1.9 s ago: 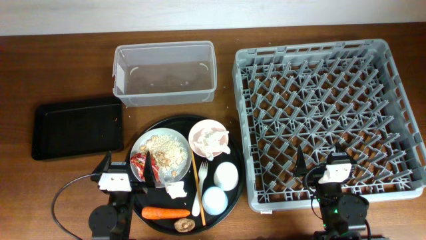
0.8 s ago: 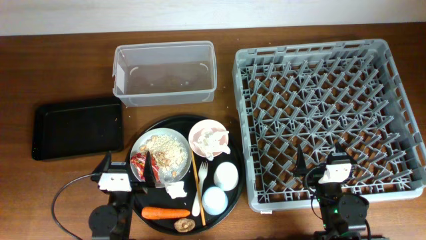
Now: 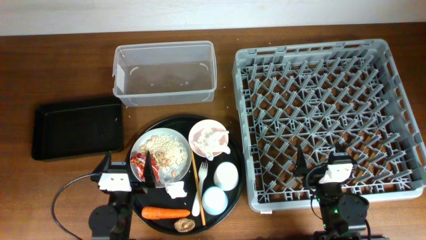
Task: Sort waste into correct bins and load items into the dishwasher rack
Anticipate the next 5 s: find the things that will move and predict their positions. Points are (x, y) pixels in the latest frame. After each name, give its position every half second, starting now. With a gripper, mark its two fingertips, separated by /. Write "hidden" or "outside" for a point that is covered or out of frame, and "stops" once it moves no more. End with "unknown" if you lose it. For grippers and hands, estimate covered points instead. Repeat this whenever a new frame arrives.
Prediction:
red wrapper: (144, 166) (144, 166) (147, 167) (148, 169) (148, 165) (138, 64) hidden (152, 84) stops
large crumpled white tissue: (211, 141) (211, 141) (211, 141) (211, 141) (211, 141) (211, 141) (211, 141) (211, 141) (214, 126) (173, 45) (178, 73)
robot's left gripper: (111, 152)/(147, 153) (111, 146)/(149, 150) (126, 161)/(158, 157) (135, 163)/(146, 158) (138, 156)/(138, 156) (125, 60)/(125, 60) (123, 74)/(150, 65) (190, 133)/(220, 137) (208, 139)/(208, 139) (164, 53)/(169, 53) (192, 120)/(214, 122)
robot's right gripper: (300, 146)/(336, 144) (303, 159)/(339, 158) (299, 160)/(334, 160) stops

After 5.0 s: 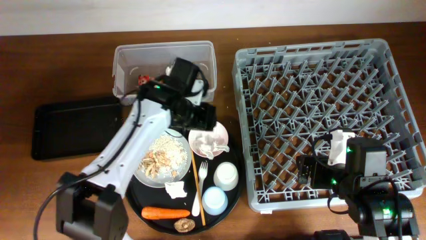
red wrapper: (152, 84) (152, 84) (152, 84) hidden hidden hidden hidden (136, 81) (136, 81) hidden (136, 81)
twisted white tissue: (212, 146) (211, 146) (186, 86) (152, 82) (140, 112) (141, 118) (141, 120) (142, 121) hidden hidden (167, 85)
robot's left gripper: (192, 120)/(214, 122) (205, 148)/(217, 148) (202, 93)/(202, 93) (150, 78)/(172, 76) (144, 73)/(172, 69) (143, 121)/(166, 119) (139, 121)/(161, 119) (136, 123)/(151, 121) (142, 124)/(142, 124) (139, 67)/(140, 67) (135, 133)/(168, 127)

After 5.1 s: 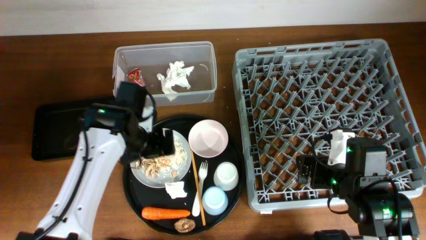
small white tissue: (176, 190) (176, 191) (180, 152) hidden (148, 95) stops
white cup: (226, 176) (226, 176) (226, 176) (226, 176) (226, 176) (226, 176) (225, 177) (225, 177) (290, 156) (379, 130) (389, 142)
robot's left gripper: (141, 153)/(173, 147) (165, 190)/(180, 187) (175, 157)/(175, 157) (147, 84)/(164, 80) (106, 142)/(141, 131) (76, 154)/(107, 133) stops
robot's right gripper: (298, 159)/(332, 160) (298, 159)/(332, 160) (298, 159)/(332, 160) (298, 159)/(332, 160) (290, 164)/(323, 164) (234, 182)/(263, 163) (213, 185)/(240, 168) (214, 182)/(235, 169) (218, 163)/(235, 154) (403, 130)/(422, 143) (402, 144)/(418, 157)

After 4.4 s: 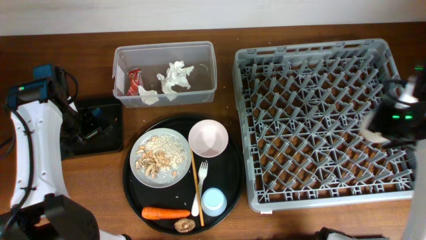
white cup: (377, 128) (387, 139) (397, 151) (401, 155) stops
light blue cup: (214, 202) (214, 202) (214, 202) (214, 202) (216, 201) (243, 182) (352, 115) (379, 135) (374, 140) stops
robot's right gripper: (374, 123)/(395, 132) (409, 140)/(425, 154) (386, 125)/(412, 150) (229, 177)/(256, 158) (204, 207)/(226, 186) (212, 196)/(227, 183) (376, 106)/(396, 116) (379, 123)/(398, 133) (332, 100)/(357, 107) (212, 135)/(230, 120) (214, 139)/(228, 128)

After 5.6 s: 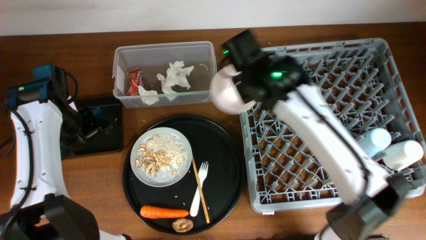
pink bowl: (233, 90) (404, 52) (364, 63) (366, 65) (335, 67) (335, 68) (335, 68) (335, 69) (335, 69) (335, 69) hidden
grey plate: (161, 157) (161, 157) (161, 157) (161, 157) (161, 157) (161, 157) (161, 157) (161, 157) (160, 157) (160, 157) (153, 152)
rice and nut shell scraps: (161, 155) (161, 155) (161, 155) (161, 155) (161, 155) (161, 155) (161, 155) (161, 155) (160, 155) (160, 156) (152, 150)
wooden chopstick: (200, 186) (200, 186) (200, 186) (200, 186) (200, 186) (200, 186) (200, 186) (200, 186) (200, 186) (201, 185) (190, 183)
brown mushroom: (182, 225) (182, 225) (182, 225) (182, 225) (182, 225) (182, 225) (182, 225) (182, 225) (182, 225) (182, 225) (191, 221)
robot's left gripper: (77, 153)/(108, 132) (78, 151)/(108, 130) (77, 150)/(108, 129) (77, 150)/(108, 129) (77, 150)/(108, 129) (89, 150)/(122, 132) (161, 162)/(194, 162) (170, 178)/(189, 181) (180, 175)/(196, 178) (178, 177)/(188, 180) (179, 166)/(179, 166)
robot's right gripper: (251, 83)/(251, 82) (409, 57)/(409, 57) (371, 67)/(371, 67) (372, 68)/(372, 68) (326, 76)/(351, 75) (253, 131)/(286, 128) (253, 139)/(286, 133) (253, 139)/(286, 133) (253, 139)/(287, 133) (254, 139)/(287, 133) (276, 131)/(311, 131)

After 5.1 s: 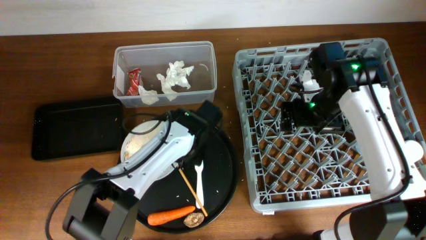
grey plate: (151, 151) (117, 129) (100, 116) (90, 107) (74, 99) (77, 103) (150, 144) (173, 158) (181, 148) (189, 136) (194, 128)
rice and nut shell scraps: (150, 149) (116, 127) (98, 126) (87, 133) stops
robot's left gripper: (180, 159)/(180, 159) (153, 133)/(153, 133) (123, 101)/(123, 101) (106, 96)/(106, 96) (67, 92)/(67, 92) (72, 95)/(72, 95) (181, 140)/(181, 140) (161, 143)/(190, 149) (76, 154)/(110, 134) stops
robot's right gripper: (282, 129)/(317, 131) (283, 130)/(318, 131) (284, 131)/(318, 133) (284, 132)/(319, 133) (284, 132)/(319, 133) (284, 132)/(319, 134) (285, 132)/(320, 134) (284, 132)/(319, 134) (190, 154)/(215, 144) (201, 151)/(201, 151) (330, 70)/(330, 70)

